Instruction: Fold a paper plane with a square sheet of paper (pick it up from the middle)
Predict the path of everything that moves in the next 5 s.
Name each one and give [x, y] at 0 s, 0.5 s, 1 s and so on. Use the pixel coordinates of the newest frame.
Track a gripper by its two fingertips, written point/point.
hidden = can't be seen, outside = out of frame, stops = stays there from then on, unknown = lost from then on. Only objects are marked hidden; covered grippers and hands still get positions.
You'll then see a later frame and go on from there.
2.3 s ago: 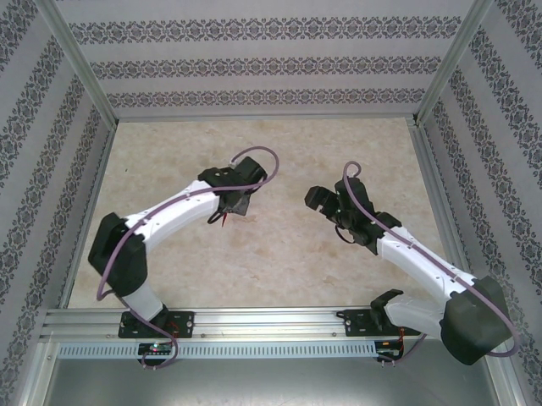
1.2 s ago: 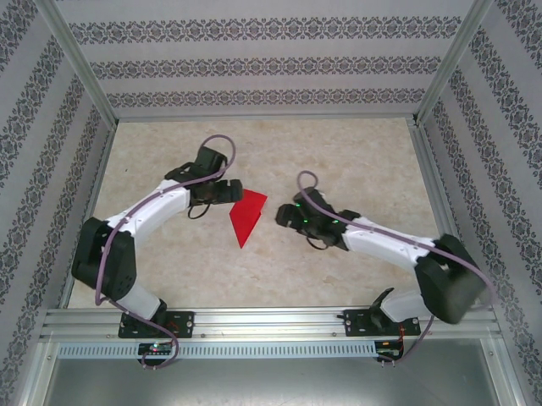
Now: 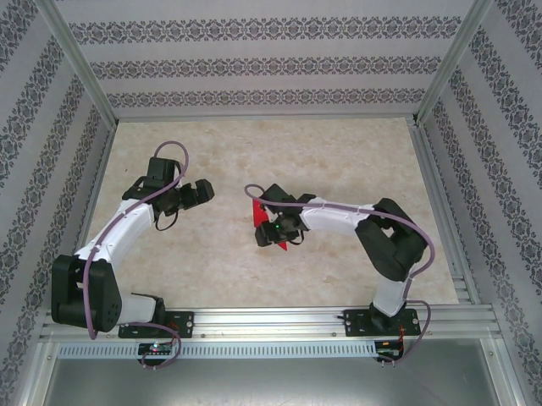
robot's left gripper: [183, 204]/[209, 193] [189, 205]/[213, 194] [192, 205]/[216, 194] [199, 209]/[221, 197] [219, 218]/[239, 207] [235, 233]/[253, 222] [244, 235]/[258, 226] [251, 233]/[260, 227] [255, 231]/[262, 226] [260, 226]/[260, 226] [262, 224]/[262, 224]
robot's right gripper: [260, 242]/[274, 239] [248, 217]/[264, 218] [241, 226]/[257, 225] [248, 221]/[262, 221] [265, 229]/[270, 230] [269, 228]/[274, 229] [270, 226]/[274, 228] [269, 225]/[274, 228] [268, 224]/[273, 228] [269, 220]/[283, 221] [273, 239]/[287, 229]

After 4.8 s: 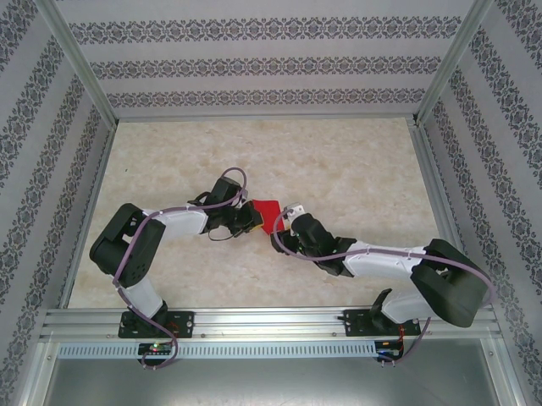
robot's left gripper: [262, 224]/[262, 224] [262, 224]/[263, 224] [262, 224]/[262, 224] [253, 222]/[259, 217] [236, 210]/[246, 200] [240, 223]/[248, 217] [253, 227]/[258, 223] [260, 228]/[264, 225] [263, 228]/[266, 226] stops
robot's right gripper: [273, 234]/[287, 229] [268, 243]/[280, 232] [268, 236]/[274, 229] [269, 233]/[270, 232] [265, 235]/[265, 235] [264, 233]/[265, 233] [268, 233]/[268, 233] [271, 234]/[271, 234] [272, 235]/[273, 235] stops

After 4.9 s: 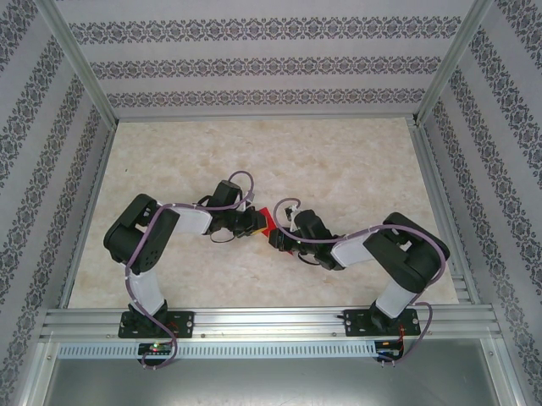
robot's right gripper: [269, 236]/[273, 236] [274, 242]/[280, 240] [277, 247]/[281, 245] [281, 244]/[281, 244] [278, 241]/[278, 241] [277, 243]/[277, 243] [277, 243]/[277, 243] [276, 243]/[278, 243] [280, 247]/[281, 247] [282, 248]/[284, 248] [283, 251]/[285, 251]

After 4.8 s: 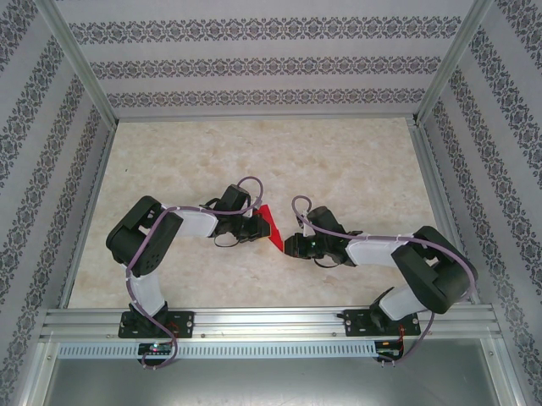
robot's right gripper: [283, 250]/[285, 250] [283, 251]/[284, 252] [282, 252]/[284, 252] [281, 253]/[284, 253] [277, 252]/[280, 251] [276, 253]/[277, 253] [276, 251]/[280, 250] [277, 251]/[278, 250] [276, 252]/[277, 252] [273, 244]/[277, 243] [271, 251]/[273, 251]

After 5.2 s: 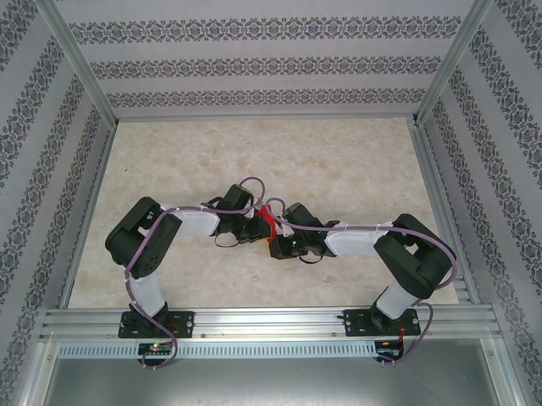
robot's left gripper: [268, 237]/[270, 236] [268, 237]/[270, 236] [268, 237]/[270, 236] [268, 237]/[270, 236] [268, 237]/[270, 237] [268, 238]/[270, 237] [268, 237]/[271, 237] [272, 227]/[275, 226] [268, 229]/[271, 229] stops
robot's right gripper: [270, 253]/[272, 253] [271, 253]/[273, 253] [274, 254]/[276, 254] [275, 254]/[277, 254] [276, 257]/[277, 257] [284, 257]/[285, 257] [274, 251]/[275, 251] stops

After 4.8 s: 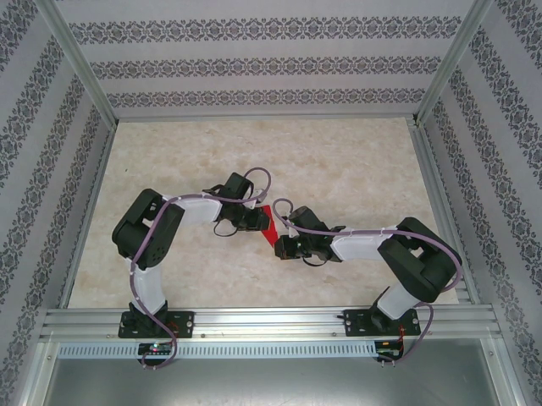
robot's left gripper: [265, 227]/[267, 227] [260, 221]/[263, 221] [247, 209]/[250, 208] [237, 192]/[241, 192] [261, 217]/[263, 217] [270, 230]/[271, 230] stops
robot's right gripper: [276, 252]/[277, 252] [276, 252]/[277, 252] [276, 252]/[277, 252] [281, 256]/[284, 256] [279, 242]/[282, 242] [275, 243]/[277, 243] [276, 247]/[278, 247] [278, 251]/[280, 250] [270, 247]/[271, 247] [276, 257]/[277, 257] [287, 267]/[289, 267]

